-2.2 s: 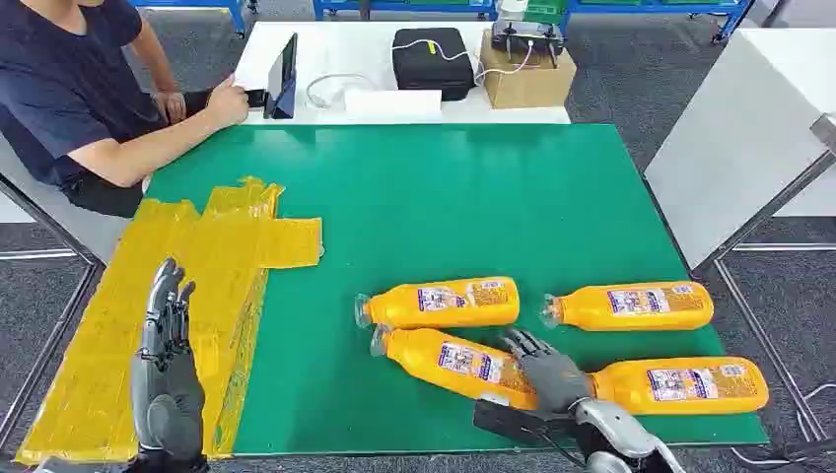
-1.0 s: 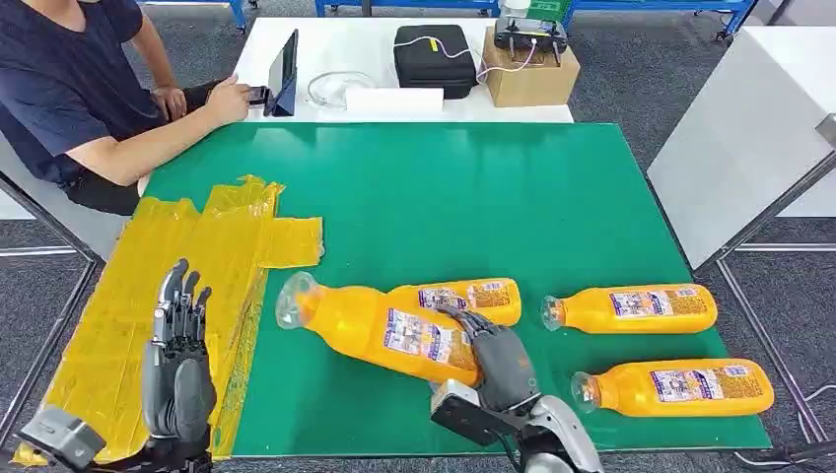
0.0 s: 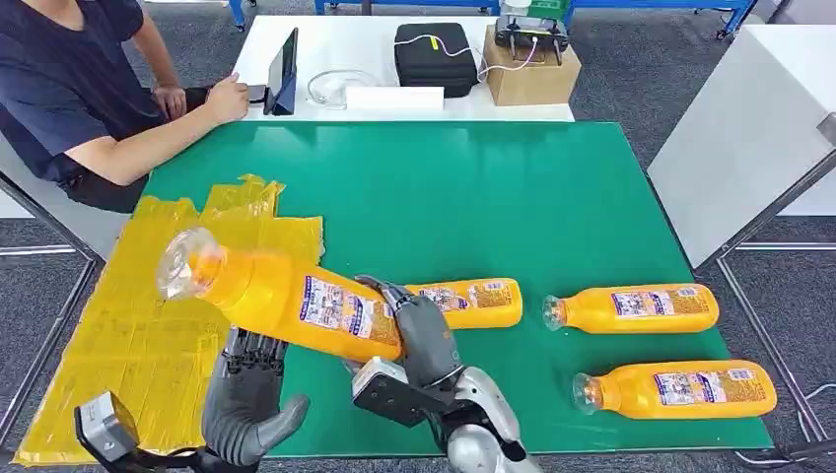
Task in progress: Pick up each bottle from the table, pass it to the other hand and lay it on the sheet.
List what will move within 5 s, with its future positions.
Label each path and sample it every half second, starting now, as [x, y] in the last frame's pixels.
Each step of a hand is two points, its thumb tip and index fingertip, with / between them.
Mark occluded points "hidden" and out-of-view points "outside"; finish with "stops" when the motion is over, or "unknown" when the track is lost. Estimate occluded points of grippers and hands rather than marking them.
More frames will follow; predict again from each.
orange detergent bottle: [290, 302] [229, 368] [222, 380] [225, 384] [206, 366] [194, 347] [244, 351] [283, 318] [299, 307] [300, 299] [300, 299]
left robot hand: [303, 400]/[272, 307] [281, 397]/[249, 284] [281, 393]/[272, 320] [287, 393]/[277, 337] [255, 388]/[239, 319] [216, 380]/[206, 306] [261, 383]/[260, 321] [298, 370]/[282, 293] [302, 418]/[298, 340] [260, 396]/[273, 312] [193, 363]/[216, 264]
right robot hand: [350, 365]/[357, 278] [311, 413]/[298, 325] [303, 421]/[278, 335] [305, 419]/[286, 328] [341, 373]/[340, 281] [404, 299]/[419, 220] [432, 292]/[431, 220] [444, 302]/[432, 231] [461, 315]/[444, 247] [476, 326]/[460, 261] [487, 333]/[473, 274]

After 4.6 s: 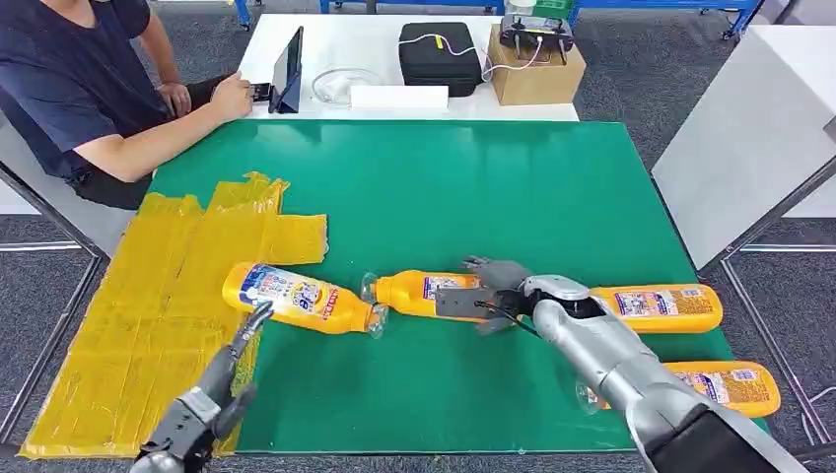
orange detergent bottle: [300, 299] [300, 299] [300, 299] [300, 299] hidden hidden hidden [189, 84] [228, 88] [251, 90] [251, 90]
orange detergent bottle: [447, 295] [444, 295] [396, 261] [388, 234] [272, 281] [250, 311] [228, 340] [206, 370] [167, 356] [158, 360] [190, 371]
left robot hand: [251, 389]/[270, 304] [179, 357]/[202, 253] [192, 364]/[205, 272] [221, 372]/[206, 280] [268, 396]/[247, 301] [260, 391]/[239, 305] [252, 386]/[230, 310] [244, 382]/[222, 315] [200, 392]/[171, 302] [186, 400]/[169, 311] [214, 397]/[213, 333]
right robot hand: [478, 328]/[462, 264] [490, 335]/[475, 277] [437, 318]/[440, 247] [431, 311]/[441, 223] [342, 340]/[344, 251] [325, 363]/[320, 275] [307, 387]/[297, 300] [290, 410]/[274, 324] [319, 396]/[325, 299] [376, 391]/[394, 288] [447, 391]/[458, 292]
human hand on the left: [239, 72]/[253, 88] [238, 78]/[253, 94] [238, 76]/[255, 89] [238, 76]/[255, 88] [243, 225]/[264, 230] [230, 187]/[252, 196] [217, 150]/[239, 162] [204, 112]/[227, 128] [216, 78]/[231, 93] [225, 64]/[236, 79] [228, 76]/[242, 89]

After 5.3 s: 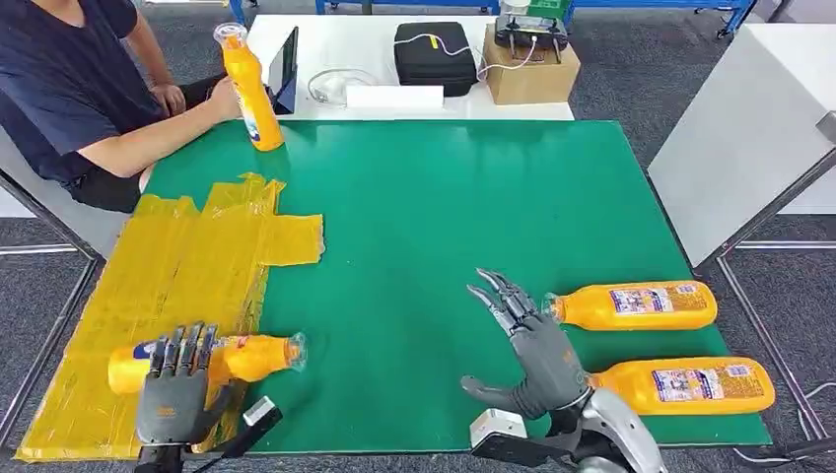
orange detergent bottle: [204, 361] [214, 348] [214, 348] [214, 348] [214, 348] [214, 348] [214, 348] [209, 351] [152, 347] [40, 215] [161, 101]
left robot hand: [230, 388]/[214, 327] [246, 396]/[210, 327] [179, 397]/[146, 313] [112, 398]/[81, 300] [71, 396]/[42, 289] [68, 389]/[43, 282] [66, 383]/[43, 276] [66, 376]/[46, 270] [68, 370]/[54, 264] [68, 366]/[53, 262] [70, 361]/[56, 260]
right robot hand: [462, 382]/[468, 287] [491, 389]/[500, 295] [576, 413]/[590, 324] [661, 437]/[680, 353] [715, 445]/[738, 365] [722, 432]/[748, 352] [730, 418]/[758, 340] [730, 424]/[746, 354] [725, 423]/[739, 355] [718, 420]/[722, 351] [706, 417]/[704, 355]
human hand on the left: [229, 77]/[243, 90] [229, 77]/[243, 90] [228, 76]/[243, 90] [228, 75]/[243, 89] [222, 82]/[237, 95] [208, 100]/[223, 111] [194, 118]/[209, 126] [141, 268]/[132, 302] [127, 305]/[106, 341] [61, 203]/[61, 229] [178, 133]/[199, 154]

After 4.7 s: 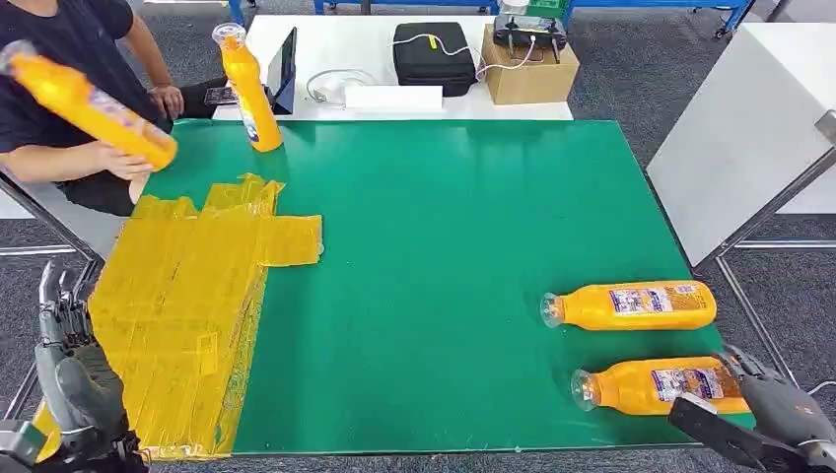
orange detergent bottle: [94, 108] [205, 97] [217, 94] [217, 94] [217, 94] [214, 94] stops
orange detergent bottle: [678, 387] [673, 383] [675, 385] [672, 391] [669, 396] [636, 379] [595, 357] [550, 320] [483, 264] [394, 241] [311, 281]
left robot hand: [67, 366]/[51, 263] [72, 358]/[59, 259] [80, 351]/[71, 252] [86, 346]/[82, 247] [93, 340]/[94, 241] [96, 341]/[99, 245] [99, 345]/[102, 251] [130, 354]/[136, 263] [210, 372]/[212, 276] [275, 374]/[251, 269] [297, 358]/[249, 253]
right robot hand: [716, 418]/[715, 354] [699, 417]/[698, 355] [705, 416]/[704, 342] [699, 422]/[701, 351] [693, 429]/[697, 360] [661, 412]/[664, 347] [622, 390]/[625, 329] [572, 357]/[576, 292] [496, 311]/[506, 235] [415, 292]/[426, 214] [356, 323]/[351, 249]
human hand on the left: [131, 144]/[151, 165] [209, 125]/[231, 148] [217, 124]/[240, 145] [217, 110]/[237, 127] [217, 97]/[234, 109] [215, 95]/[232, 107] stops

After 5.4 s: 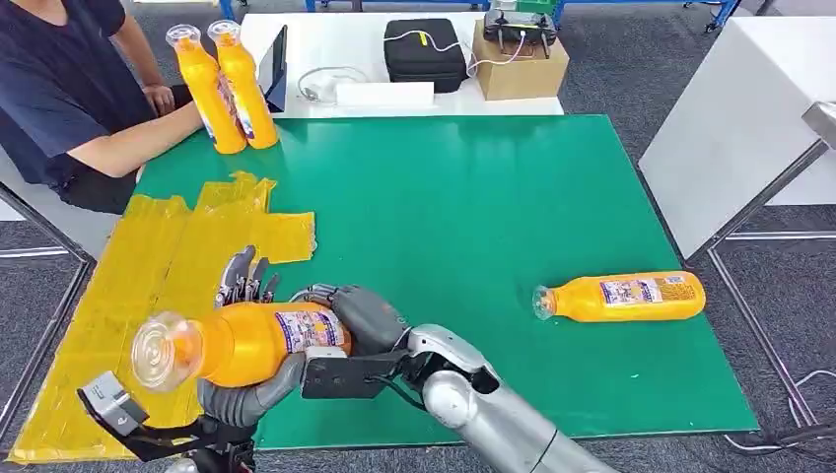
orange detergent bottle: [248, 342] [247, 355] [253, 350] [252, 344] [251, 337] [249, 331] [252, 329] [253, 327] [220, 284] [162, 178] [153, 92]
left robot hand: [300, 357]/[251, 248] [302, 364]/[270, 276] [308, 357]/[278, 308] [296, 358]/[274, 301] [284, 358]/[270, 293] [272, 359]/[266, 285] [265, 348]/[255, 271] [258, 342]/[245, 260] [255, 346]/[241, 252] stops
right robot hand: [317, 366]/[293, 298] [318, 381]/[292, 304] [320, 391]/[294, 301] [416, 371]/[400, 287] [512, 352]/[506, 274] [607, 332]/[611, 260] [647, 342]/[664, 279] [666, 342]/[692, 284] [653, 330]/[680, 277] [640, 323]/[668, 275] [634, 319]/[662, 265]
human hand on the left: [212, 94]/[229, 106] [212, 94]/[229, 106] [212, 94]/[229, 106] [213, 93]/[230, 105] [214, 92]/[231, 105] [216, 91]/[232, 105] [189, 169]/[202, 193] [185, 249]/[184, 285] [174, 257]/[161, 303] [138, 172]/[142, 212] [159, 127]/[185, 148]

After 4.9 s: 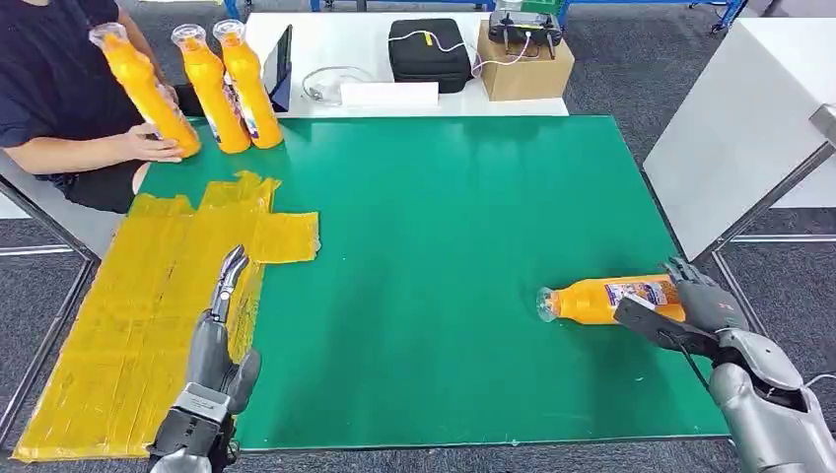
orange detergent bottle: [148, 93] [175, 91] [183, 98] [183, 98] [178, 97] stops
orange detergent bottle: [624, 298] [624, 298] [619, 308] [623, 315] [468, 307] [313, 299] [281, 324] [259, 344] [258, 346] [240, 339] [163, 336]
left robot hand: [253, 351]/[242, 247] [253, 353]/[243, 247] [266, 342]/[265, 231] [272, 338]/[273, 233] [293, 353]/[272, 257] [315, 367]/[272, 281] [310, 369]/[268, 269] [306, 372]/[272, 288] [307, 365]/[275, 309] [289, 355]/[258, 303] [206, 362]/[204, 304]
right robot hand: [635, 319]/[664, 265] [631, 318]/[656, 264] [636, 336]/[632, 290] [643, 346]/[640, 298] [489, 346]/[488, 285] [334, 345]/[336, 273] [314, 362]/[304, 298] [301, 378]/[286, 316] [294, 399]/[289, 316] [304, 414]/[306, 306] [376, 395]/[368, 286]
human hand on the left: [154, 128]/[180, 149] [176, 123]/[204, 144] [179, 82]/[197, 94] [193, 115]/[214, 128] [191, 111]/[212, 123] stops

